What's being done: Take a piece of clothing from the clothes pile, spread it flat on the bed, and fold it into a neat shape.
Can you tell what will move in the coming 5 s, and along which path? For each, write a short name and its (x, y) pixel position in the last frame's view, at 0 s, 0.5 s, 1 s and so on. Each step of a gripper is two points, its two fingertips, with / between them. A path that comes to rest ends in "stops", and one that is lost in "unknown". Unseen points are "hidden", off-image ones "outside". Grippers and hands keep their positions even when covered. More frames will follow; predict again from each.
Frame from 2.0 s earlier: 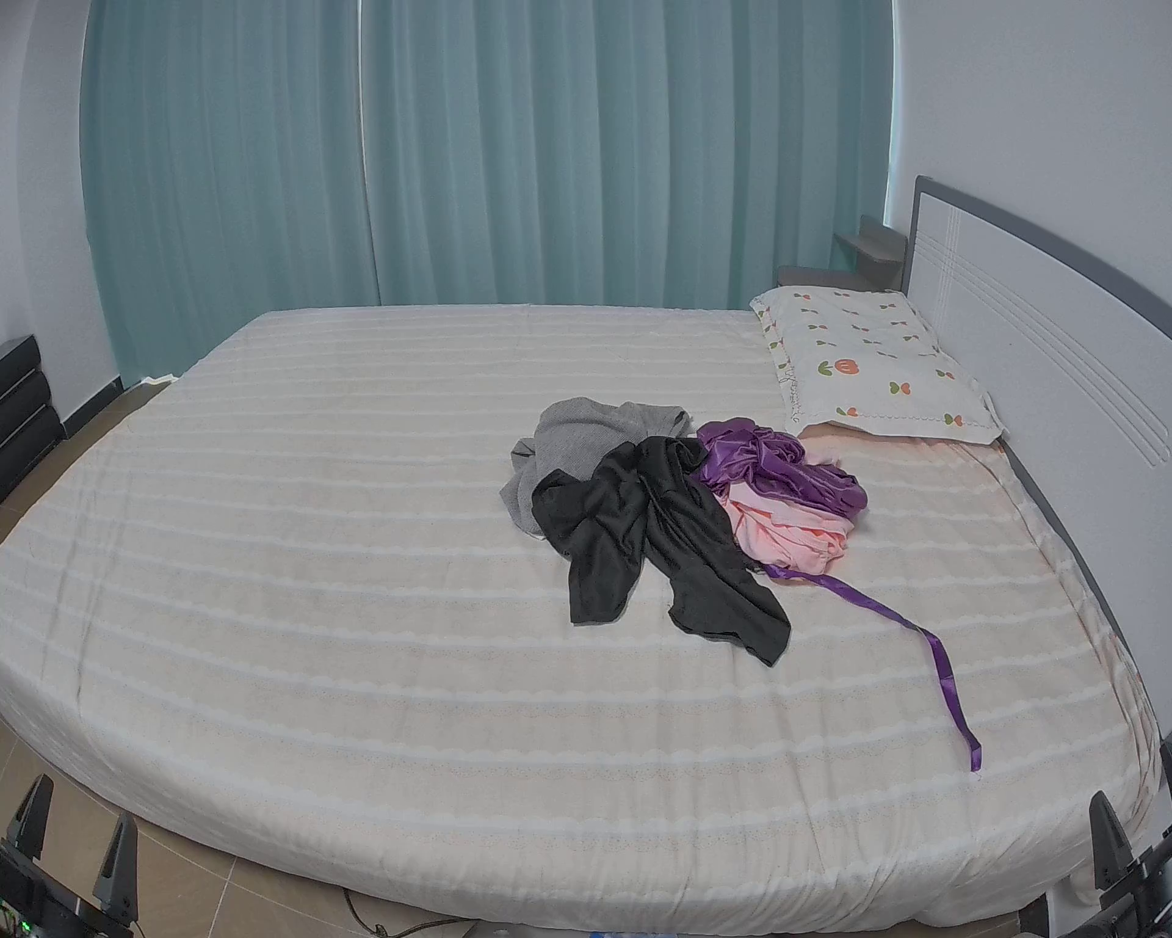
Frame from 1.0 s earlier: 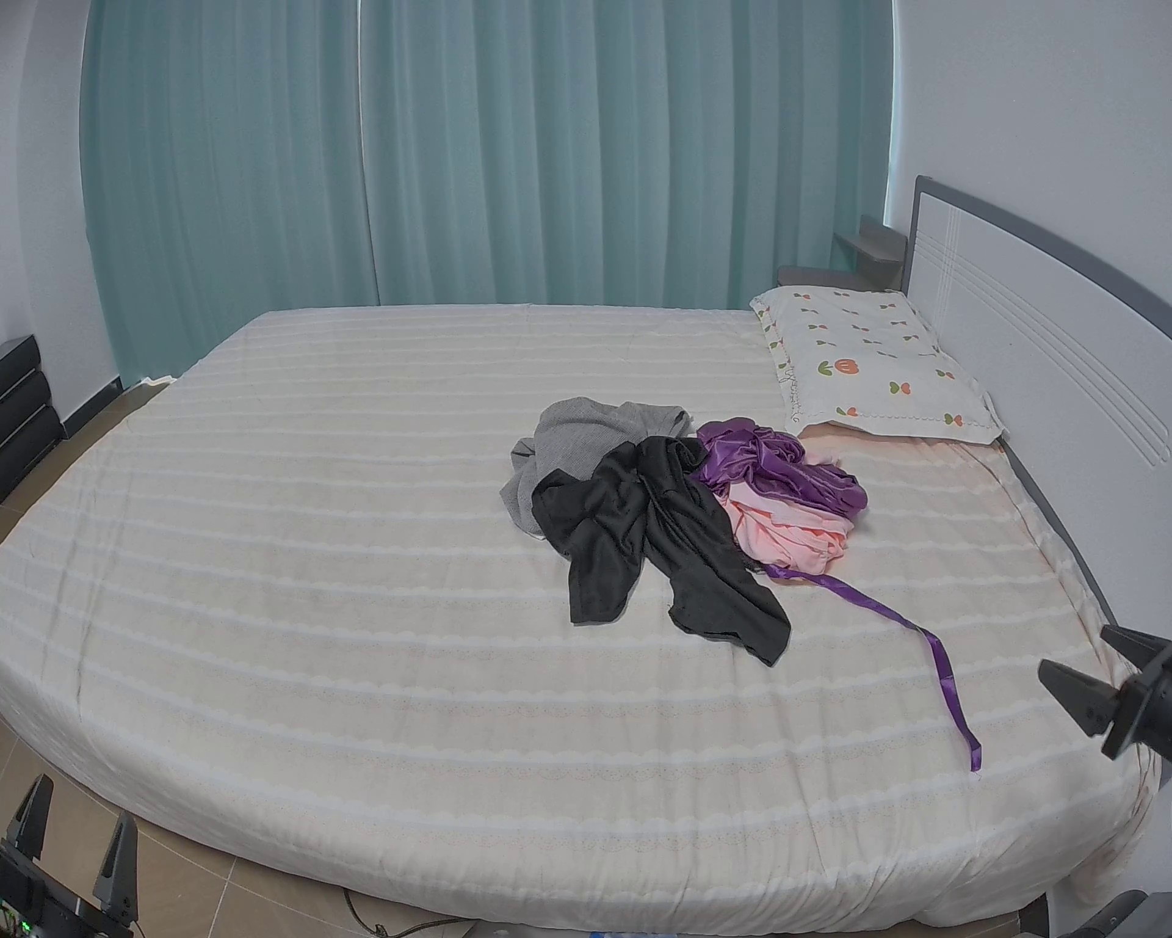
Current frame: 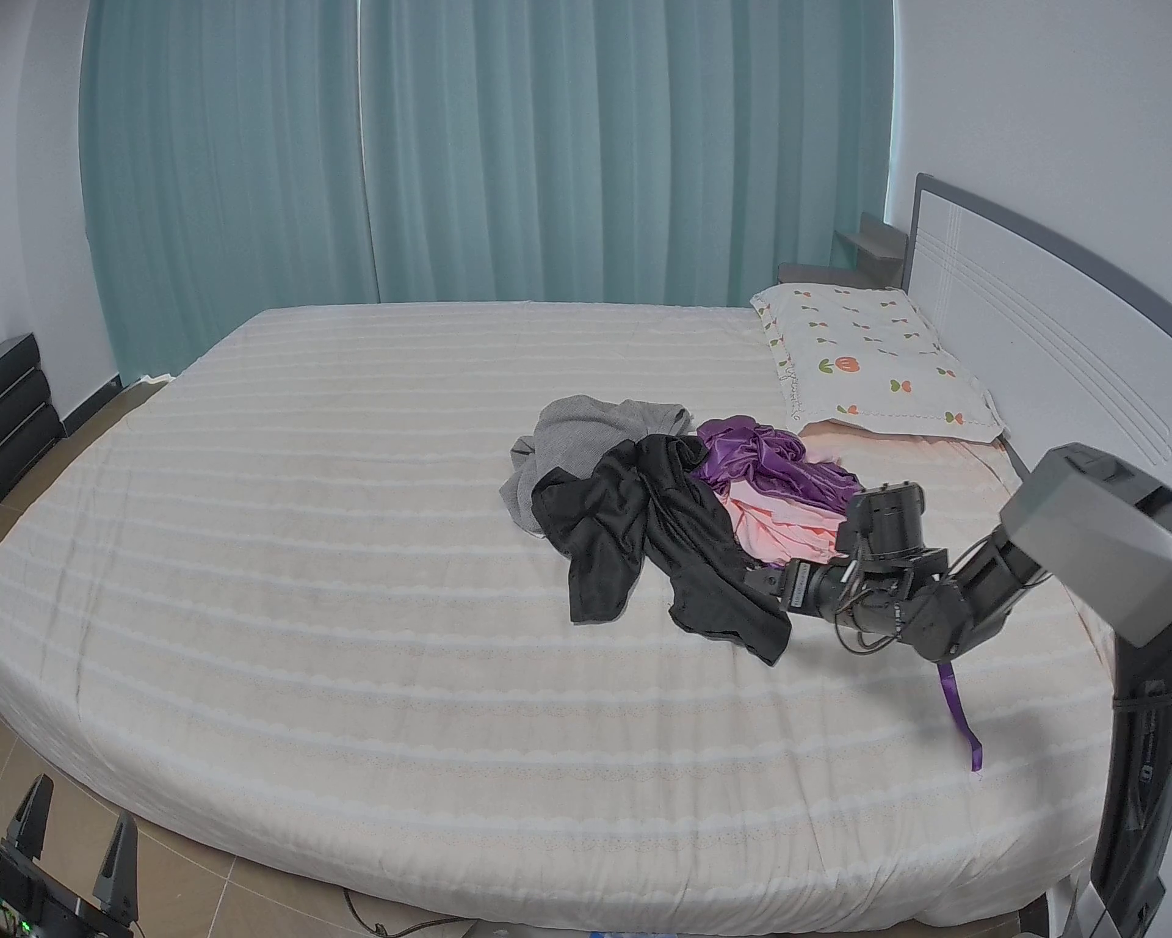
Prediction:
black T-shirt: (657, 540) (657, 540) (657, 539) (660, 542) (686, 547) (734, 540) (769, 521) (771, 516) (770, 513) stops
robot's left gripper: (51, 779)/(129, 817) (52, 779)/(129, 817) (52, 779)/(129, 817) (52, 779)/(129, 817) (51, 779)/(129, 817) (57, 779)/(142, 828) (26, 717)/(100, 775) (174, 724)/(253, 787) (330, 720)/(420, 773) (504, 702)/(601, 731) (589, 676)/(680, 677)
robot's right gripper: (753, 579)/(821, 594) (726, 602)/(791, 618) (725, 608)/(764, 617) (741, 610)/(745, 611) (778, 550)/(782, 553) (828, 320)/(831, 324) (846, 282)/(848, 287) (826, 285)/(828, 290) (825, 273)/(827, 279) (829, 265)/(831, 270) (821, 251)/(824, 257)

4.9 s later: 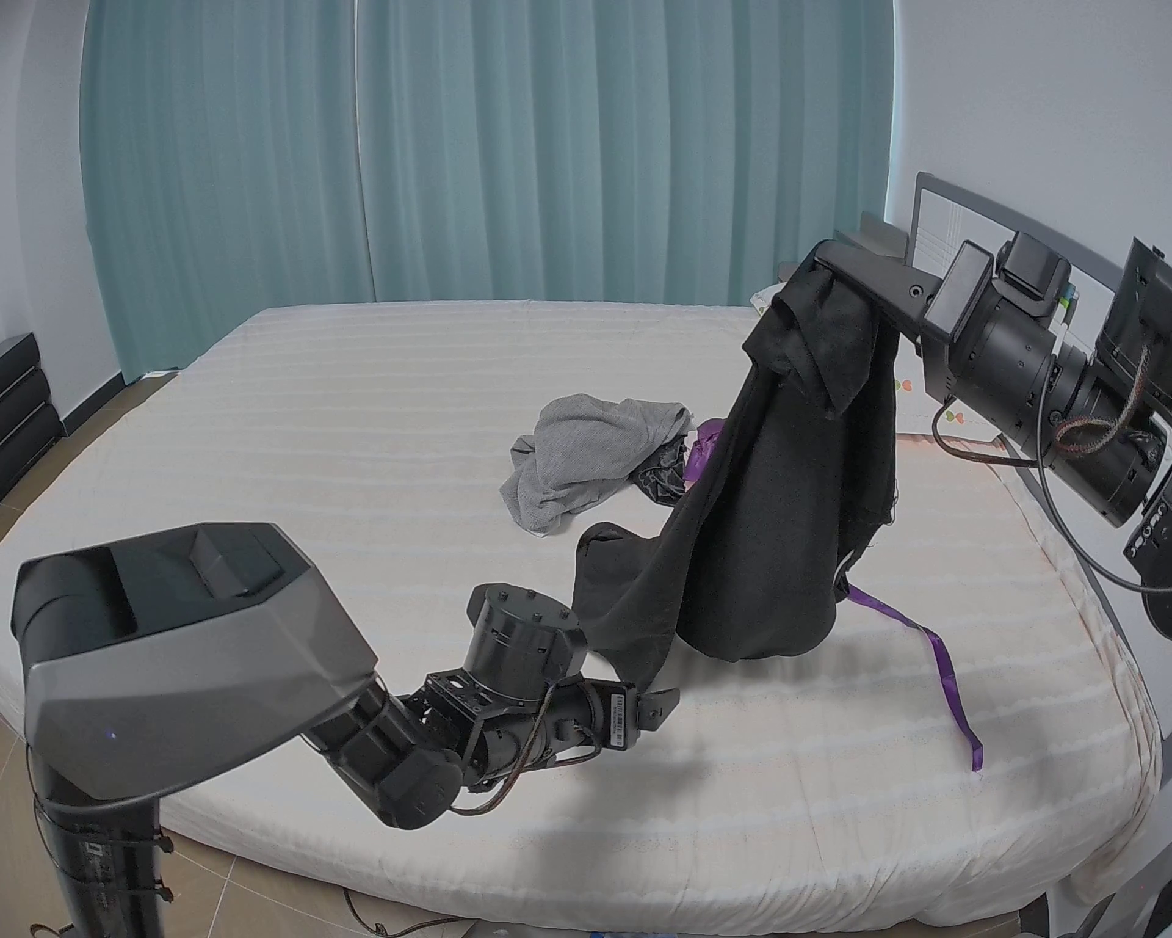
black T-shirt: (769, 506) (751, 500) (749, 474) (747, 449) (713, 561) (681, 629) (666, 630) (662, 623) (667, 626) (676, 628) (683, 629)
robot's left gripper: (576, 684)/(669, 694) (585, 633)/(666, 620) (571, 620)/(577, 619) (482, 462)/(488, 459) (479, 507)/(485, 502) (487, 589)/(493, 585) (484, 605)/(490, 601) (478, 600)/(484, 596) (464, 595)/(469, 591) (458, 590)/(463, 586) (454, 587)/(459, 583)
robot's right gripper: (824, 255)/(827, 260) (811, 233)/(814, 239) (844, 253)/(847, 258) (906, 195)/(908, 200) (841, 422)/(844, 426) (794, 532)/(797, 535) (786, 545)/(789, 549) stops

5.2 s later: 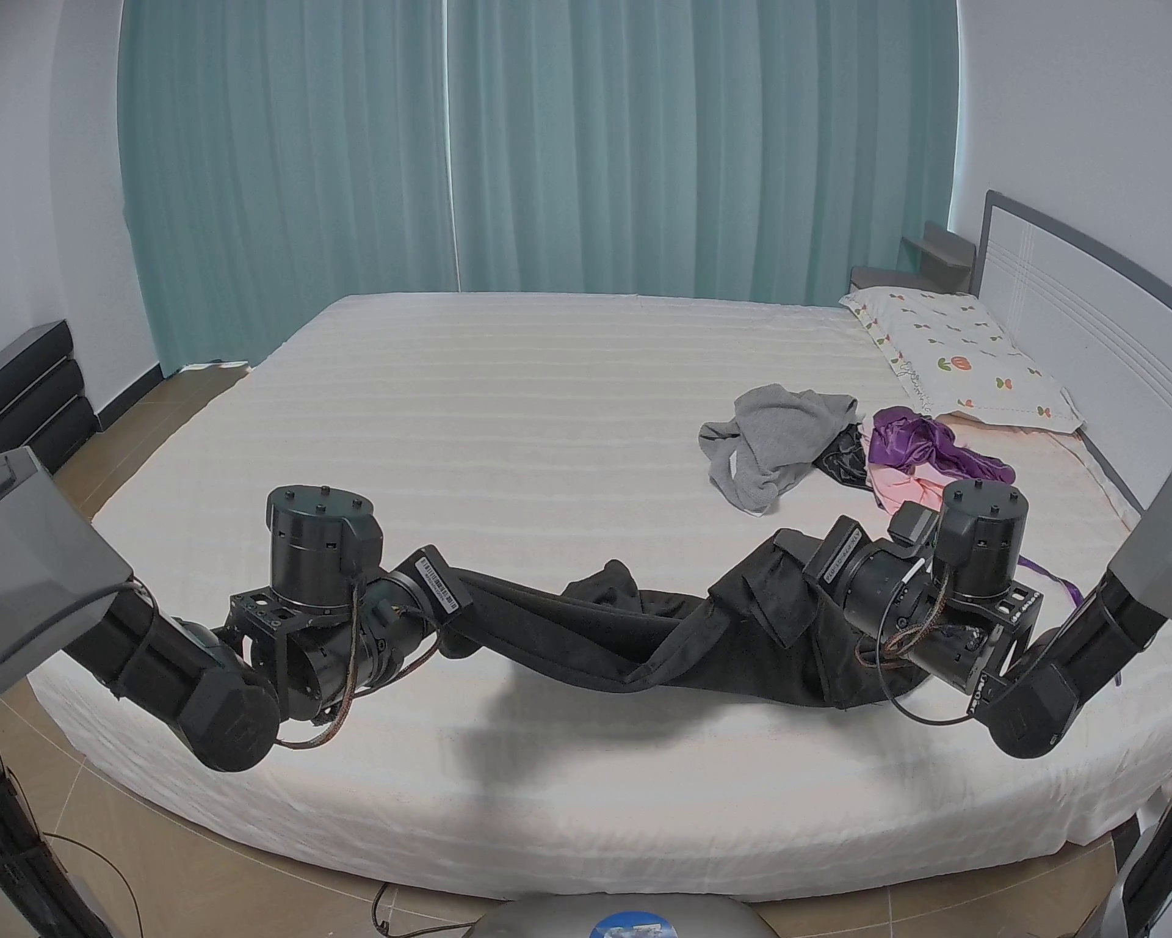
black T-shirt: (685, 630) (686, 627) (691, 629) (702, 626) (707, 601) (706, 569) (686, 535) (681, 595) (667, 634) (661, 659) (661, 669)
robot's left gripper: (449, 585)/(454, 581) (445, 579)/(450, 575) (443, 578)/(449, 574) (456, 614)/(462, 610) (449, 620)/(456, 616) (408, 475)/(415, 469) (449, 394)/(455, 389) (486, 463)/(492, 460) (512, 501)/(519, 496) (461, 584)/(518, 536) (442, 624)/(501, 576)
robot's right gripper: (782, 540)/(785, 544) (784, 530)/(787, 534) (781, 529)/(785, 533) (815, 551)/(819, 554) (887, 523)/(890, 526) (998, 304)/(999, 309) (926, 267)/(929, 272) (858, 356)/(861, 359) (831, 430)/(834, 433) (809, 487)/(856, 526) (837, 495)/(877, 540)

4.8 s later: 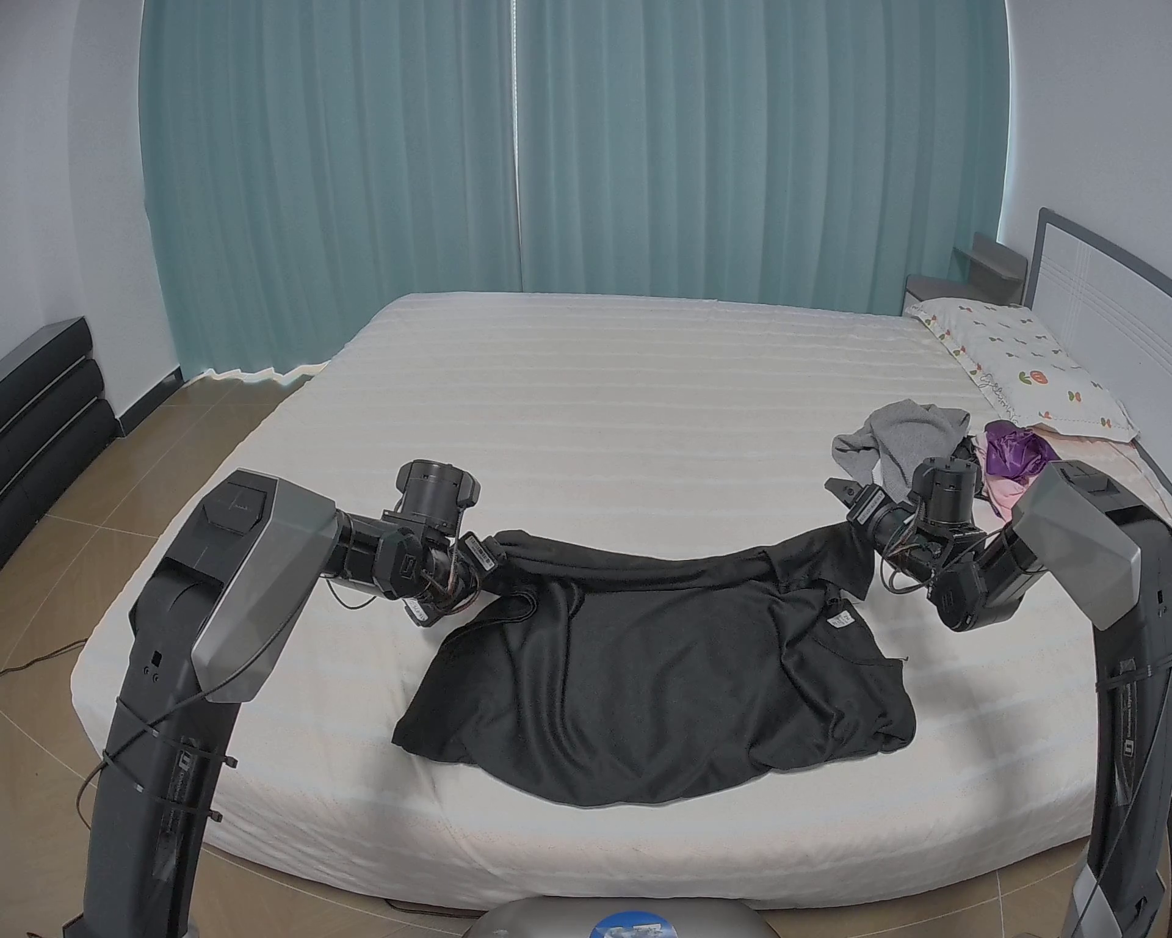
black T-shirt: (661, 669) (661, 669) (661, 669) (646, 669) (634, 683) (634, 702) (634, 703) (634, 701) (637, 696) stops
robot's left gripper: (443, 611)/(501, 564) (426, 622)/(484, 569) (416, 641)/(467, 576) (438, 644)/(488, 571) (433, 641)/(480, 566) (431, 648)/(477, 573) (427, 649)/(473, 574) (425, 645)/(470, 570) (426, 638)/(469, 564) (425, 636)/(468, 563) (416, 605)/(464, 543)
robot's right gripper: (833, 487)/(874, 532) (853, 509)/(893, 555) (862, 520)/(901, 569) (842, 519)/(881, 569) (807, 540)/(851, 587) (788, 572)/(839, 616) (813, 593)/(823, 600) (820, 540)/(823, 542) (821, 448)/(824, 451) (799, 474)/(845, 517) (813, 513)/(851, 569)

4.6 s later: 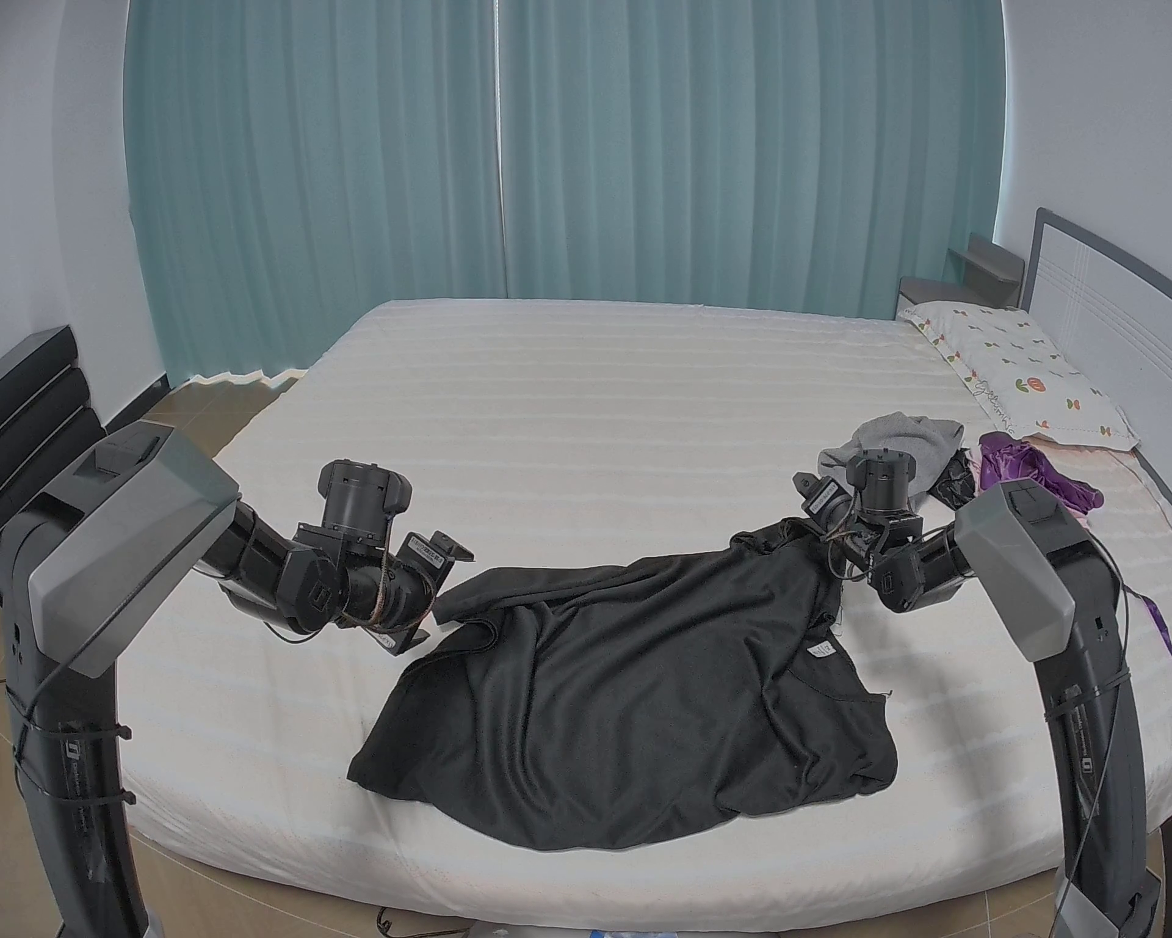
black T-shirt: (641, 691) (641, 691) (641, 691) (638, 688) (618, 675) (608, 669) (606, 670) (606, 671) (606, 672) (609, 634) (610, 624)
robot's left gripper: (425, 633)/(468, 560) (413, 600)/(463, 542) (426, 617)/(478, 565) (449, 573)/(452, 570) (404, 490)/(407, 487) (387, 494)/(391, 490) (358, 530)/(394, 473) (347, 597)/(388, 536) (345, 686)/(387, 619) (344, 723)/(394, 660) (366, 719)/(420, 665)
robot's right gripper: (801, 483)/(846, 527) (816, 511)/(851, 571) (827, 514)/(859, 576) (826, 526)/(858, 587) (825, 534)/(858, 595) (821, 549)/(856, 605) (818, 557)/(857, 611) (809, 574)/(857, 625) (823, 605)/(870, 655) (831, 628)/(877, 677) (829, 633)/(875, 682)

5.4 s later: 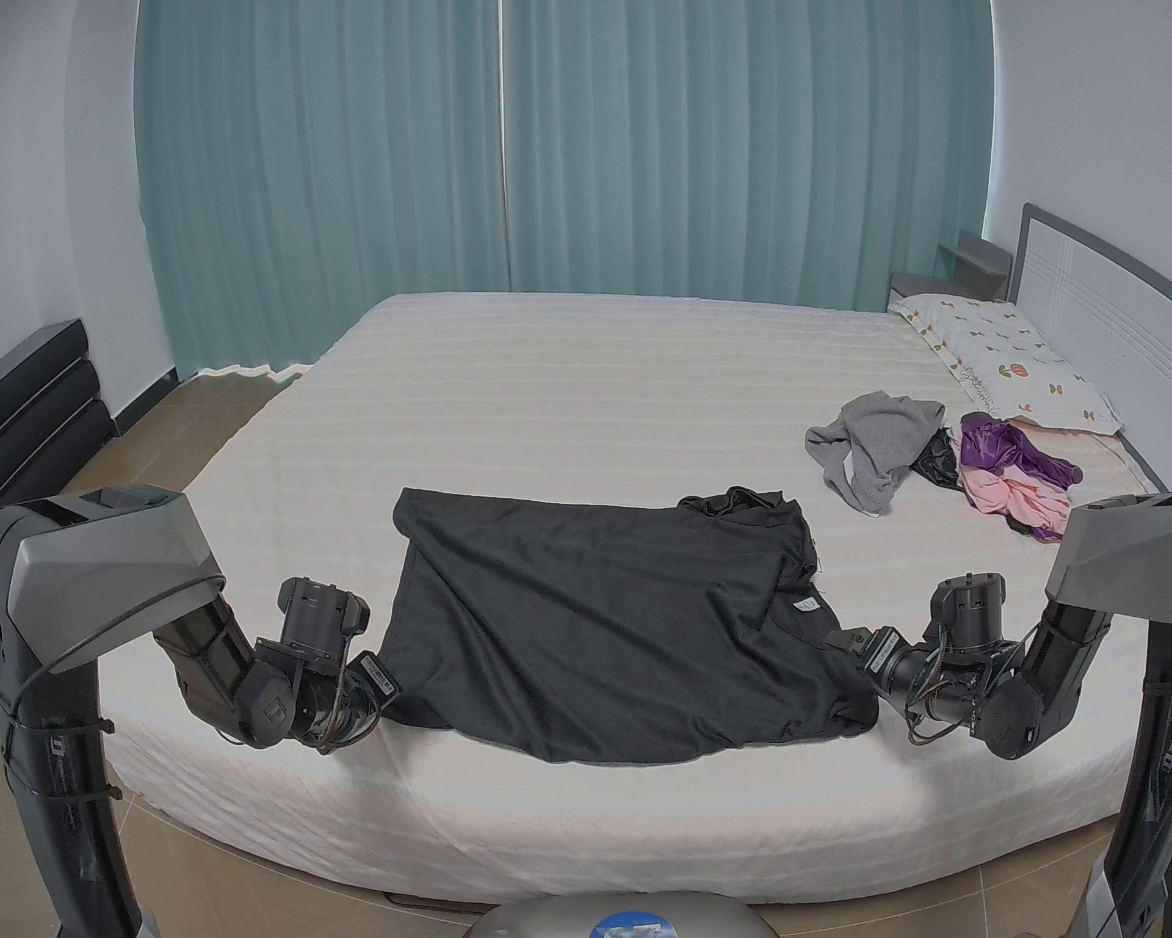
black T-shirt: (610, 623) (604, 620) (599, 613) (599, 598) (601, 584) (597, 581) (595, 581) (595, 581) (595, 582) (605, 596) (627, 624)
robot's left gripper: (372, 704)/(376, 702) (326, 680)/(330, 677) (313, 663)/(316, 660) (309, 644)/(312, 641) (320, 646)/(323, 642) (328, 653)/(331, 649) (328, 656)/(331, 652) (329, 659)/(332, 656) (329, 659)/(332, 656) (328, 663)/(331, 659) (333, 680)/(336, 677)
robot's right gripper: (830, 641)/(878, 689) (832, 671)/(884, 713) (858, 673)/(861, 676) (871, 589)/(873, 592) (849, 533)/(851, 536) (830, 523)/(843, 539) (813, 545)/(854, 595) (769, 607)/(819, 649) (789, 630)/(793, 633) (839, 656)/(842, 659) (905, 759)/(908, 760)

